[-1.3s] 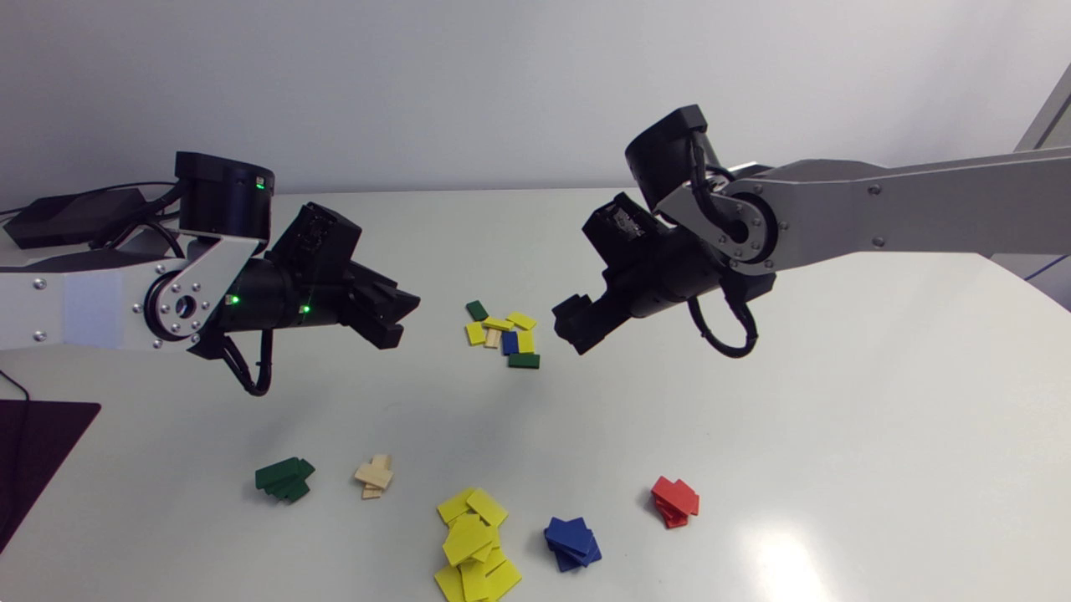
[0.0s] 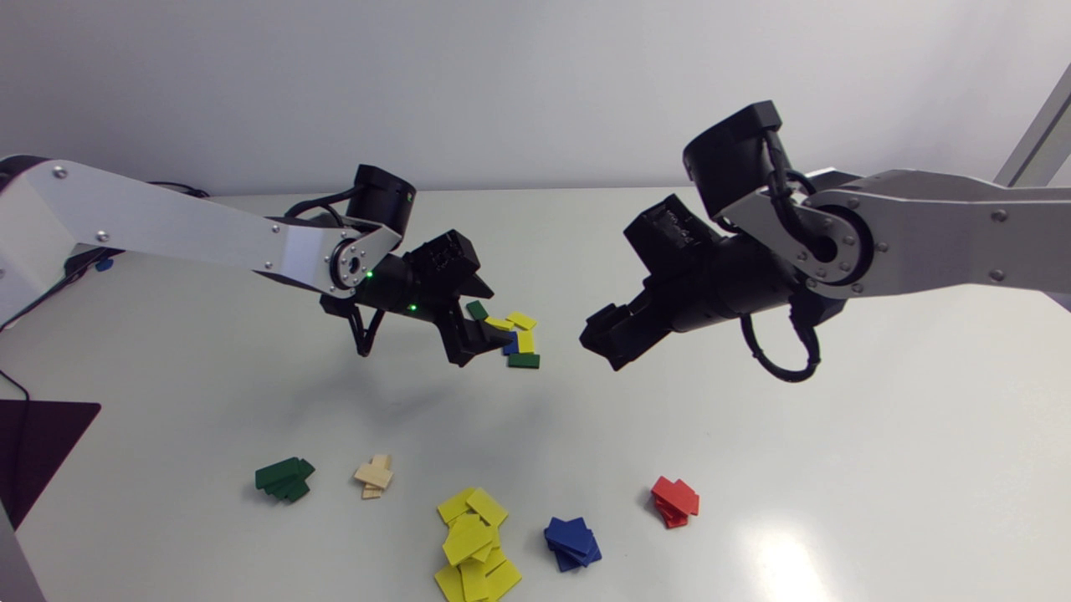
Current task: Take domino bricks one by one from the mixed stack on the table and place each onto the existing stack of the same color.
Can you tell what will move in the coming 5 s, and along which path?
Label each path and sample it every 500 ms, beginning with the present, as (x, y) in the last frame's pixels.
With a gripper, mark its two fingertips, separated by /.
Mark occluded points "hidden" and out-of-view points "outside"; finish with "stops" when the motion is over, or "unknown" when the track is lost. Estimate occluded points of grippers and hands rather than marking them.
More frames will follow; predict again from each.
blue domino brick: (510, 343) (510, 343) (510, 343) (509, 360) (509, 367) hidden hidden hidden hidden hidden hidden
left gripper: (494, 294)/(515, 338) (515, 312)/(527, 352) (519, 331)/(526, 369) (520, 355)/(520, 390) (522, 362)/(520, 397) (525, 363)/(524, 395) (527, 358)/(528, 389) (531, 356)/(532, 387) (536, 355)/(536, 385) stops
right gripper: (586, 323)/(581, 341) (609, 337)/(602, 352) (612, 342)/(605, 357) (613, 343)/(604, 358) (615, 344)/(607, 359) (617, 343)/(609, 357) (618, 344)/(609, 358) (620, 344)/(611, 357) (622, 343)/(614, 356) (626, 346)/(618, 360) (630, 348)/(622, 363)

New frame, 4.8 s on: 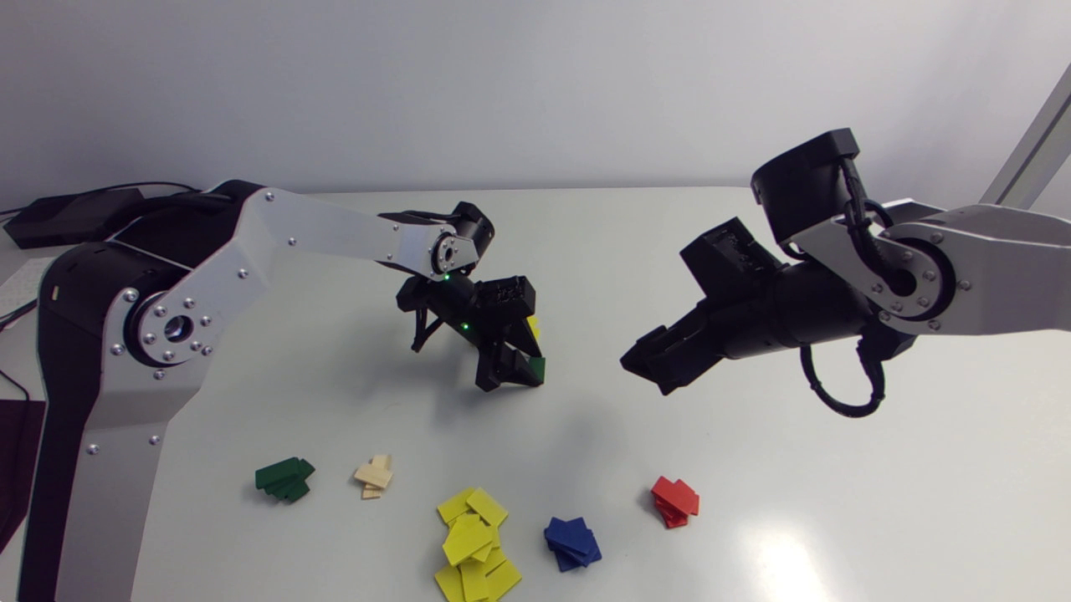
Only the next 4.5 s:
green domino brick: (537, 370) (537, 371) (473, 371) (409, 370) (348, 380) (304, 425) (278, 438) (273, 461) (268, 468) (269, 472)
left gripper: (541, 355)/(541, 385) (541, 356)/(542, 385) (476, 355)/(479, 385) (411, 354)/(417, 386) (349, 363)/(357, 397) (302, 407)/(314, 441) (275, 420)/(291, 454) (272, 443)/(287, 478) (268, 450)/(281, 487) (268, 447)/(281, 492)
right gripper: (629, 348)/(621, 363) (631, 348)/(623, 363) (621, 356)/(616, 369) (612, 365)/(609, 375) (602, 373)/(602, 382) (594, 382)/(594, 390) stops

